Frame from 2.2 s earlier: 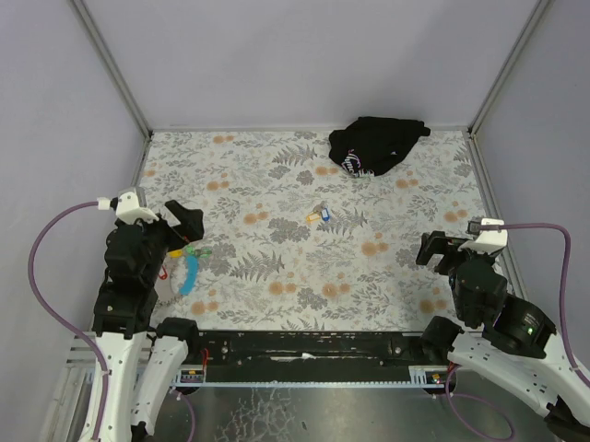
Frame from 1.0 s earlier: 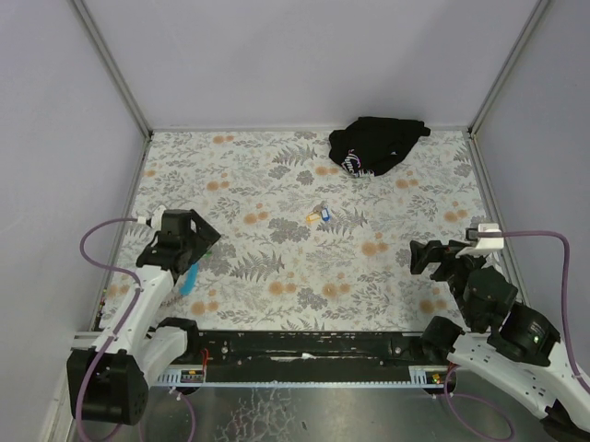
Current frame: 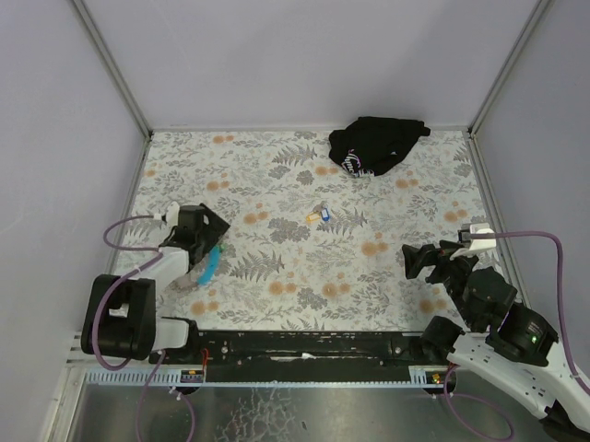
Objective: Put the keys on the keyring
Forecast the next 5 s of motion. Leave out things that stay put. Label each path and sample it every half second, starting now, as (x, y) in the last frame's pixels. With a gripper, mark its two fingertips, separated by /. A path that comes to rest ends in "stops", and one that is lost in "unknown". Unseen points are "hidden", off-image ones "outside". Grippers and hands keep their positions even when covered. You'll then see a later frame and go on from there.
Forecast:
large keyring with blue handle: (196, 266) (257, 263) (277, 267) (294, 270) (295, 270) (300, 274) (306, 277) (306, 277) (306, 277) (314, 278) (334, 279)
robot's left gripper: (210, 247)/(227, 225) (274, 254)/(295, 238) (305, 260)/(329, 248) (260, 245)/(283, 233) (250, 257)/(265, 251) (276, 271)/(286, 267) (268, 266)/(279, 261) (261, 269)/(272, 264) (262, 270)/(274, 265) (267, 268)/(278, 264) (278, 267)/(288, 265)
robot's right gripper: (403, 245)/(438, 240) (403, 245)/(437, 240) (384, 249)/(418, 240) (344, 255)/(372, 242) (316, 261)/(332, 251) (305, 256)/(314, 250) (292, 257)/(298, 252) (287, 262)/(290, 259) (286, 262)/(287, 261) (296, 263)/(296, 263) (315, 266)/(315, 266)

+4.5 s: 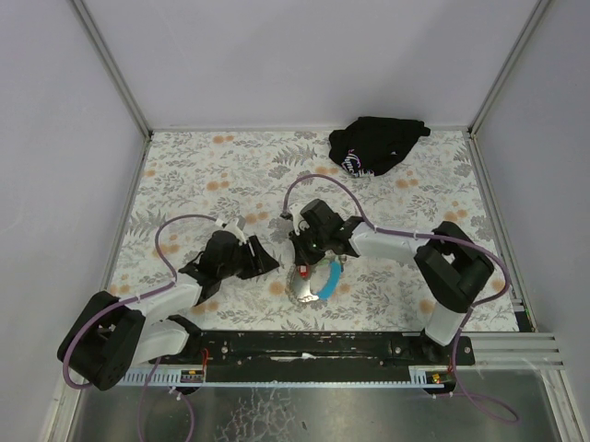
large keyring with blue handle: (315, 278) (335, 279) stops
robot's left gripper: (268, 268)/(279, 264) (278, 267)/(288, 266) (279, 268)/(290, 267) (281, 268)/(292, 267) stops
robot's right gripper: (297, 263)/(297, 263) (315, 266)/(315, 266) (312, 265)/(316, 261) (319, 264)/(322, 260) (313, 269)/(317, 264) (312, 272)/(315, 267) (312, 268)/(313, 267) (312, 270)/(314, 266) (314, 266)/(316, 264) (315, 264)/(316, 262) (313, 256)/(315, 253)

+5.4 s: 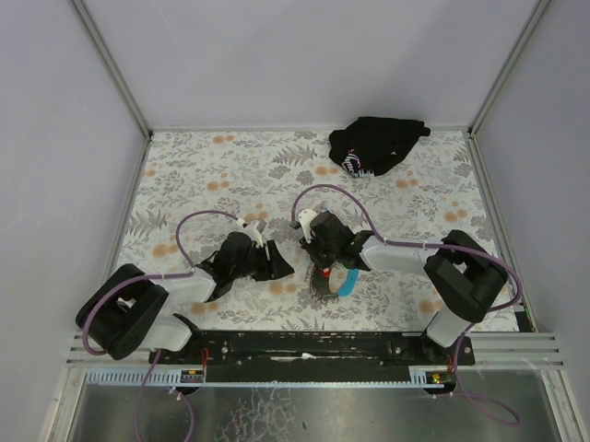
large keyring with blue handle: (334, 277) (335, 277) (336, 276) (336, 276) (336, 276) (337, 275) (337, 275) (337, 273) (336, 274) (330, 274) (321, 277)
robot's left gripper: (283, 272)/(294, 271) (285, 272)/(296, 271) (286, 272)/(296, 271) (286, 272)/(296, 271) (286, 272)/(296, 271) (286, 271)/(297, 270) (288, 262)/(298, 262) (294, 245)/(303, 249) (292, 235)/(306, 248) (292, 236)/(305, 257) (300, 249)/(306, 271)
robot's right gripper: (313, 259)/(315, 256) (318, 255)/(321, 252) (326, 247)/(331, 243) (318, 254)/(321, 251) (320, 255)/(323, 252) (320, 252)/(320, 251) (322, 247)/(322, 247) (323, 249)/(323, 249) (322, 251)/(322, 251) (319, 253)/(319, 253) (315, 257)/(315, 257)

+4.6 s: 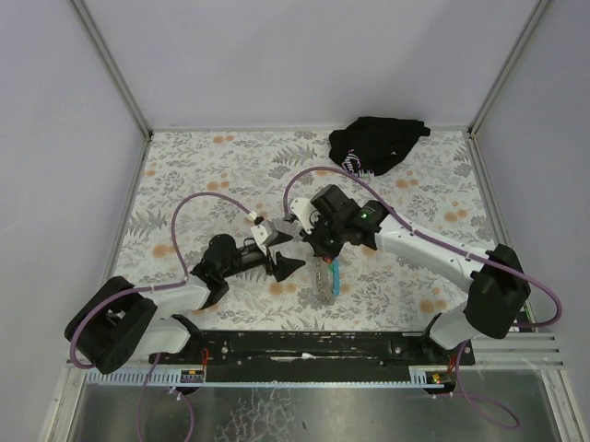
large keyring with blue handle: (326, 275) (319, 278) (311, 280) (308, 282) (307, 285) (306, 285) (303, 279) (303, 279) (303, 280) (305, 276) (309, 276)
robot's left gripper: (294, 239)/(306, 261) (301, 249)/(306, 268) (307, 259)/(308, 268) (308, 260)/(309, 266) (310, 264)/(310, 264) (306, 263)/(306, 263) (301, 260)/(302, 260) (302, 259)/(302, 259) (303, 261)/(303, 261) (302, 254)/(303, 260) (301, 253)/(303, 262)
robot's right gripper: (317, 253)/(317, 253) (313, 258)/(313, 258) (310, 259)/(310, 259) (309, 261)/(309, 261) (308, 262)/(308, 262) (313, 252)/(314, 249) (311, 260)/(313, 248) (307, 264)/(307, 259) (305, 263)/(305, 261) (305, 255)/(305, 255) (312, 259)/(312, 259)

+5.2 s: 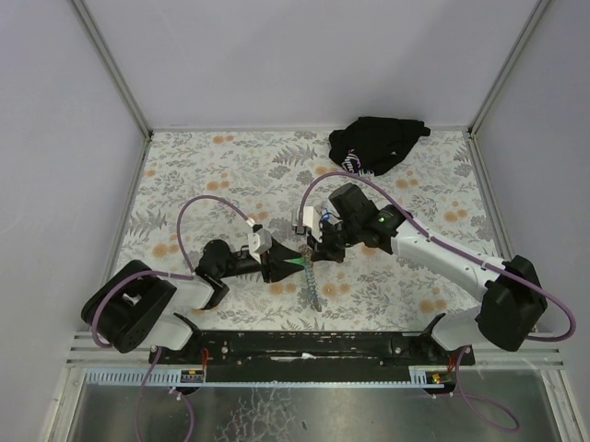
large keyring with blue handle: (312, 279) (307, 283) (309, 283) (304, 277) (297, 272) stops
key with blue tag: (324, 213) (324, 213) (324, 213) hidden hidden hidden hidden (324, 215) (327, 226) (330, 238) (340, 255)
robot's left gripper: (303, 256)/(305, 265) (305, 258)/(306, 264) (306, 262)/(306, 262) (300, 257)/(300, 257) (289, 249)/(289, 249) (285, 245)/(285, 245) (283, 244)/(284, 244) (284, 244)/(284, 244) (286, 248)/(286, 248) stops
robot's right gripper: (311, 259)/(311, 259) (310, 262)/(310, 262) (309, 263)/(309, 263) (310, 241)/(314, 228) (325, 219)/(335, 211) (330, 207)/(339, 202) (322, 207)/(329, 204) (324, 207)/(325, 207) (335, 213)/(335, 213) (328, 231)/(328, 231) (342, 255)/(342, 255)

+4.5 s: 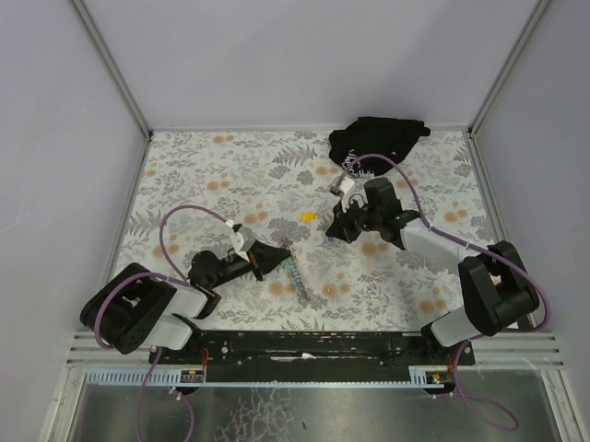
key with blue tag: (330, 239) (341, 257) (343, 265) (338, 261) (338, 261) (338, 261) (339, 260) (339, 260) (336, 260) (334, 263) (330, 261)
robot's right gripper: (327, 233)/(327, 233) (343, 256)/(343, 256) (335, 254)/(335, 254) (331, 253)/(333, 252) (330, 247)/(337, 243) (329, 252)/(334, 249) (330, 254)/(332, 252) (333, 253)/(333, 253) (330, 253)/(330, 253) (327, 254)/(327, 254) (322, 254)/(326, 250)

